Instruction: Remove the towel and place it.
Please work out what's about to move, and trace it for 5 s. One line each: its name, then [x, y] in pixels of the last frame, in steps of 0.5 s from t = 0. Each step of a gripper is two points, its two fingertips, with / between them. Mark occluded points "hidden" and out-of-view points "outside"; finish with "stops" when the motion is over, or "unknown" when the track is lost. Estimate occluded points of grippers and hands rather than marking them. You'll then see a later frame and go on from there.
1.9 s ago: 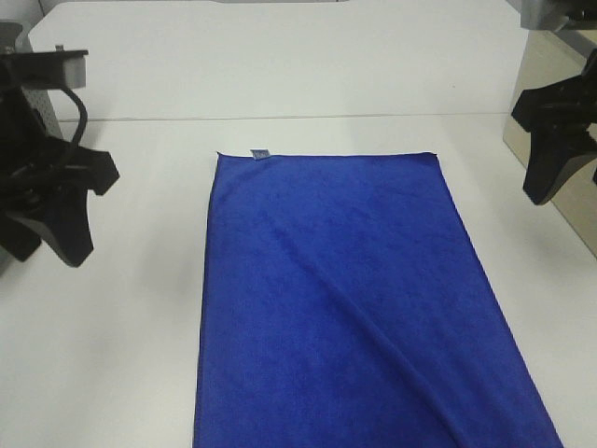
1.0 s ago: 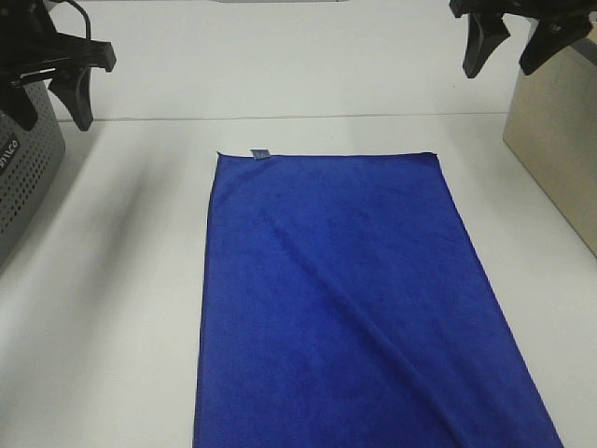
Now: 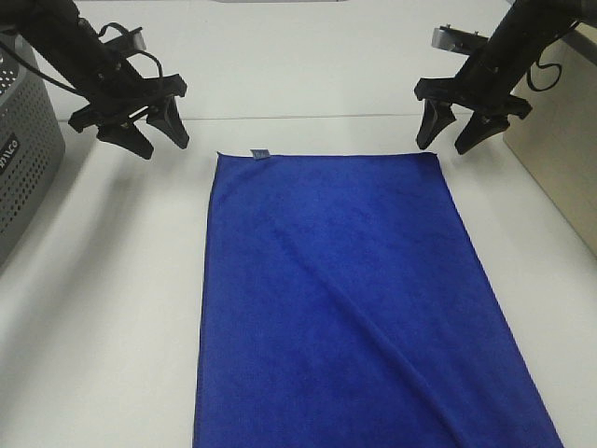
blue towel: [355, 317] [355, 317] [355, 317] [355, 317] [355, 317] [355, 317] [355, 317] [355, 315] [358, 304] [362, 290] [361, 287]
left gripper: [148, 158]/[185, 147] [172, 169]/[204, 156] [187, 175]/[218, 162] [194, 175]/[223, 160] [211, 172]/[240, 159] [234, 171]/[256, 163] [248, 174]/[255, 169] [251, 166]/[255, 162] [250, 139]/[254, 135] [247, 107]/[250, 102] [255, 103]/[259, 97]
right gripper: [421, 148]/[460, 153] [420, 166]/[457, 169] [419, 167]/[453, 171] [416, 165]/[449, 170] [404, 161]/[436, 168] [389, 160]/[418, 162] [394, 167]/[404, 166] [402, 168]/[407, 168] [407, 139]/[412, 139] [401, 92]/[407, 96] [391, 80]/[396, 86]

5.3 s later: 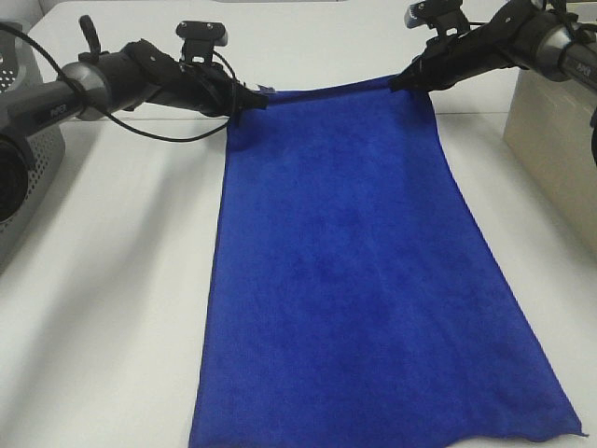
left gripper: [264, 107]/[268, 101] [265, 110]/[269, 102] [263, 113]/[267, 105] [258, 111]/[266, 100] [258, 108]/[267, 97] [261, 100]/[271, 89] [257, 82]/[266, 71] [126, 49]/[173, 60] outside outside outside
right gripper: [389, 84]/[393, 90] [387, 90]/[391, 96] [385, 94]/[390, 101] [382, 95]/[390, 105] [384, 109]/[392, 118] [384, 122]/[393, 129] [393, 49]/[398, 57] outside outside outside outside

